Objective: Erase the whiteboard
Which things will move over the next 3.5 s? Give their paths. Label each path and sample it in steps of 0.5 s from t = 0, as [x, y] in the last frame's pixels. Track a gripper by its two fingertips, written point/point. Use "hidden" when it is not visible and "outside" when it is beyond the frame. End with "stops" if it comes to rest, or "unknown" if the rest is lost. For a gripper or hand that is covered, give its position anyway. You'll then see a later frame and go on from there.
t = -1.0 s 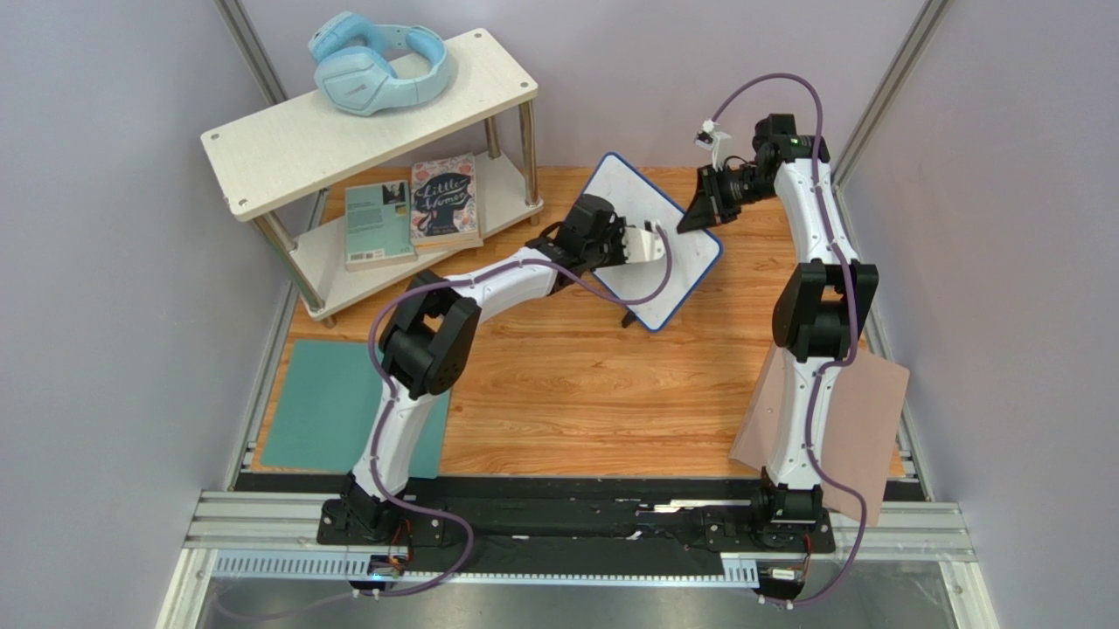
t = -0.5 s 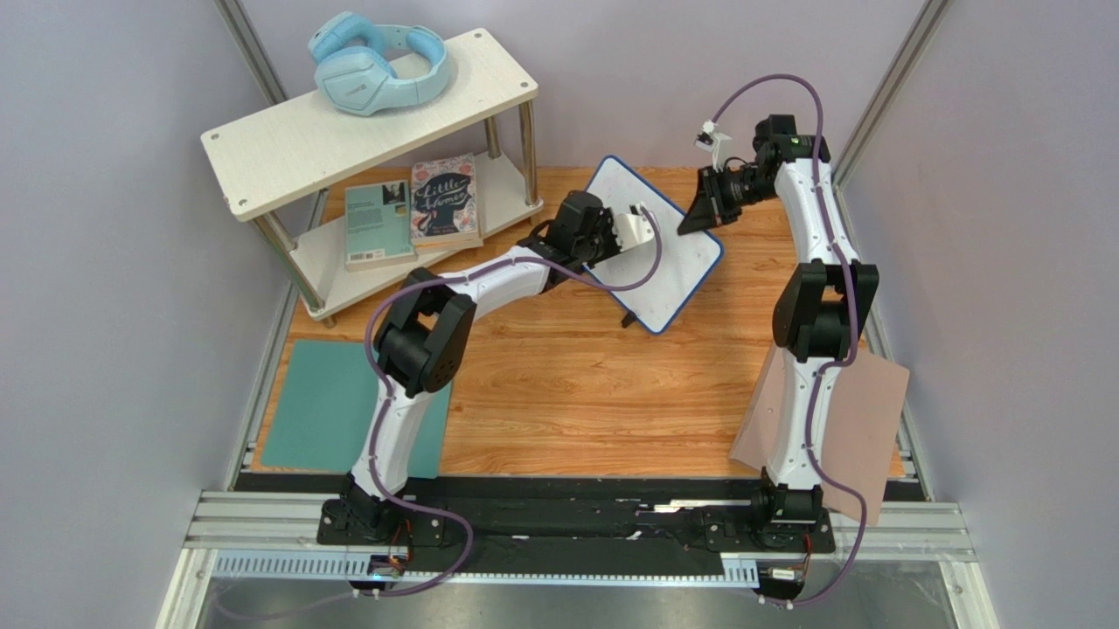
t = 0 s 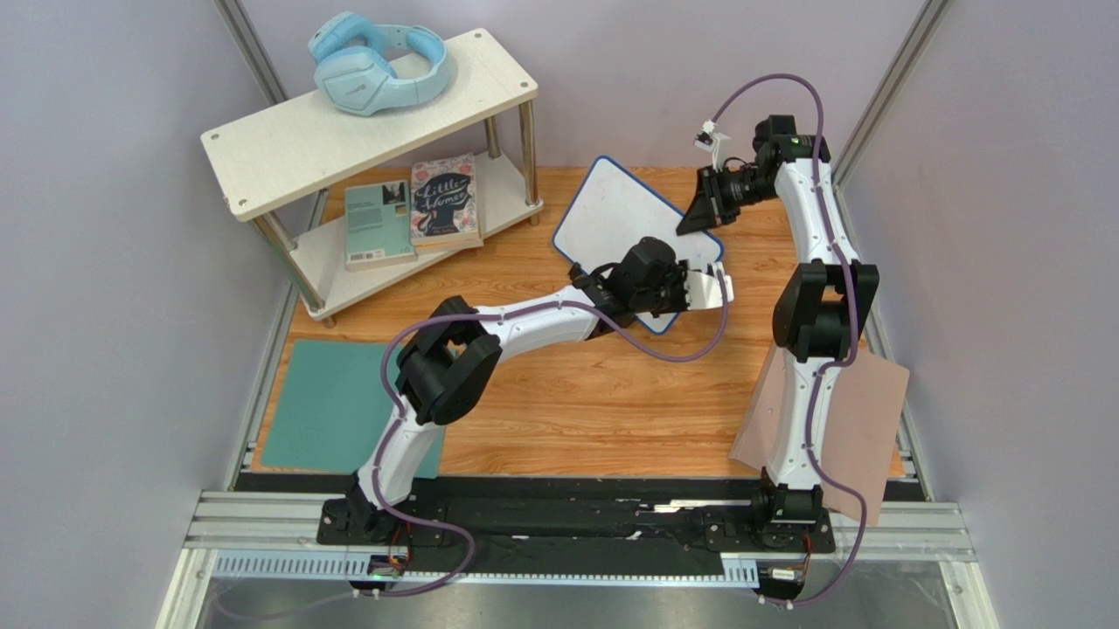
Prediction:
red eraser: hidden hidden hidden hidden [553, 342] [556, 366] hidden hidden
robot's left gripper: [687, 287]/[687, 287] [619, 256]/[619, 256] [574, 260]/[574, 260] [557, 285]/[588, 313] [555, 330]/[590, 347] [555, 371]/[591, 376] [577, 331]/[601, 348] [567, 324]/[597, 338]
robot's right gripper: [678, 232]/[679, 232] [677, 232]/[678, 232] [663, 260]/[680, 253] [668, 254]/[696, 246] [681, 236]/[714, 227] [634, 249]/[659, 231] [577, 287]/[594, 278] [568, 309]/[583, 300]

